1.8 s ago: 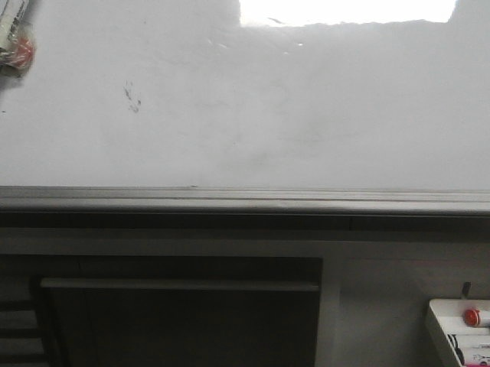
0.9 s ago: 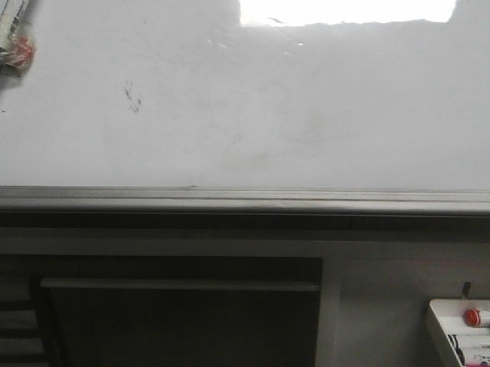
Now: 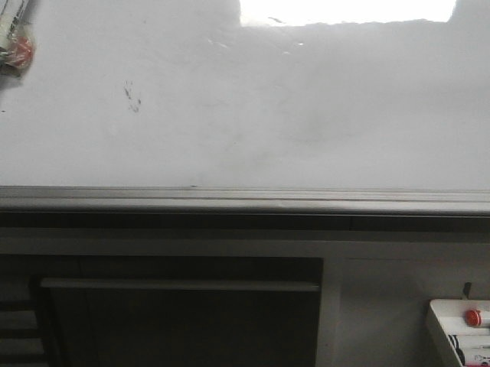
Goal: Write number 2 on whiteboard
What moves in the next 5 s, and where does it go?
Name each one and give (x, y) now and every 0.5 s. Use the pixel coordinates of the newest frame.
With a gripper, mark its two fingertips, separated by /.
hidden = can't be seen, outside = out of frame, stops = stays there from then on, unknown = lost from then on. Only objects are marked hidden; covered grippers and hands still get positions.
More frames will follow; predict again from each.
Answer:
whiteboard marker with taped red magnet: (11, 40) (11, 40) (11, 40) (11, 40) (18, 37) (5, 32) (83, 42) (136, 48) (135, 49) (136, 47) (132, 18)
left gripper: outside outside outside (22, 91)/(5, 37) (14, 83)/(14, 38) outside outside (78, 130)/(70, 60) (77, 130)/(70, 60) (79, 128)/(72, 58) outside
right gripper: outside outside outside outside outside outside outside (286, 29)/(260, 2) (179, 67)/(142, 34) (187, 70)/(152, 38) outside

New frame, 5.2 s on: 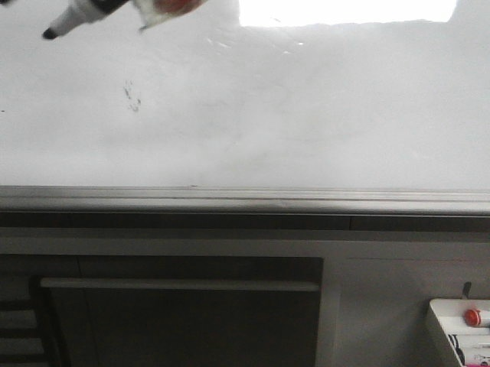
whiteboard marker with taped red magnet: (130, 6) (429, 5) (456, 6) (395, 10) (346, 22) (303, 39) (305, 71) (301, 101) (309, 67) (254, 10) (188, 11)
right gripper: outside outside outside outside outside (329, 42)/(308, 31) (342, 68)/(321, 58) (337, 97)/(315, 88) (362, 101)/(341, 93) outside outside

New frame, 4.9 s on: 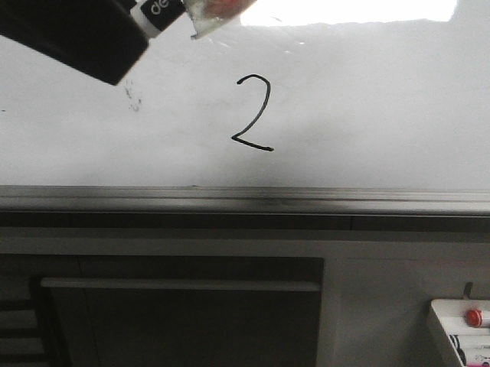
whiteboard marker with taped red magnet: (188, 11) (192, 11) (191, 12) (148, 22) (60, 46) (35, 52) (12, 59) (14, 80) stops
left gripper: (132, 63)/(129, 8) (153, 59)/(154, 9) (162, 55)/(167, 11) (115, 65)/(118, 28) (39, 91)/(31, 63) (32, 106)/(20, 68) (24, 118)/(10, 74) (21, 106)/(3, 80) outside outside outside

